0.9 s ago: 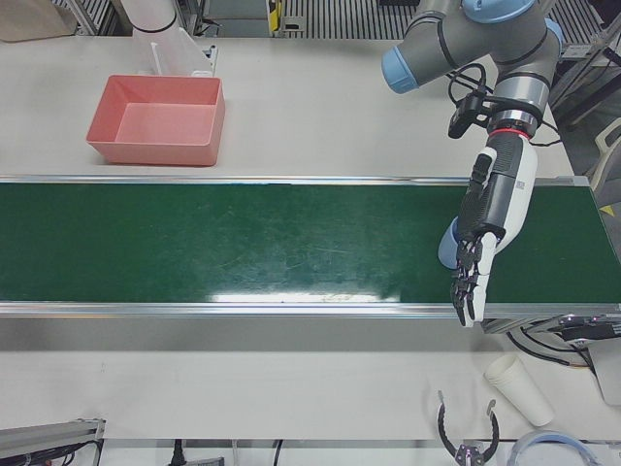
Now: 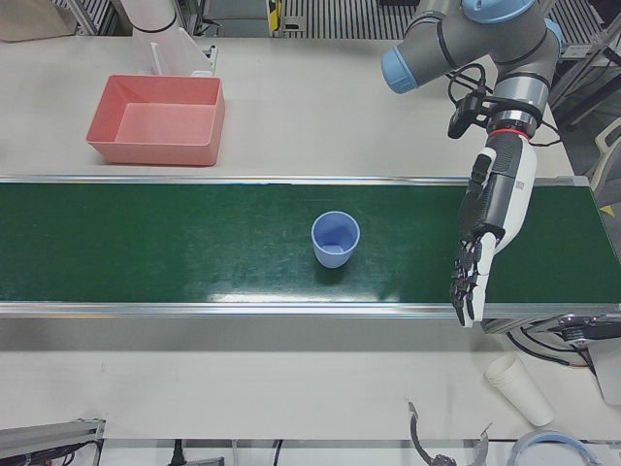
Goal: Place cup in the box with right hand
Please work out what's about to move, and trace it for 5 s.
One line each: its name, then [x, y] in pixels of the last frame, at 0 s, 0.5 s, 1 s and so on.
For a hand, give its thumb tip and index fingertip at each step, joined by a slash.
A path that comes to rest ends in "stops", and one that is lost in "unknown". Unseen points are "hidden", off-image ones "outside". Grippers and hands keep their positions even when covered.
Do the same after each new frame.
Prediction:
blue plastic cup: [335, 239] [258, 238] [181, 238] [105, 237] [35, 237] hidden hidden hidden hidden hidden hidden

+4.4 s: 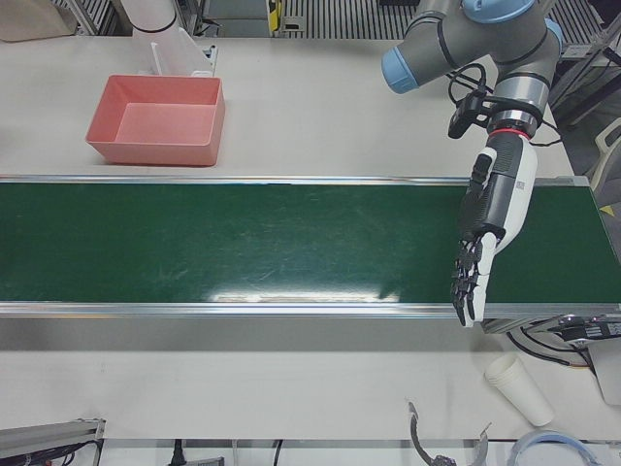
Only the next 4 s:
blue plastic cup: hidden hidden hidden [81, 72] [117, 94] [155, 117] [189, 138] stops
left robot hand: outside outside outside [66, 50]/[81, 88] [75, 46]/[87, 84] [85, 40]/[93, 79] [94, 36]/[99, 75] outside outside

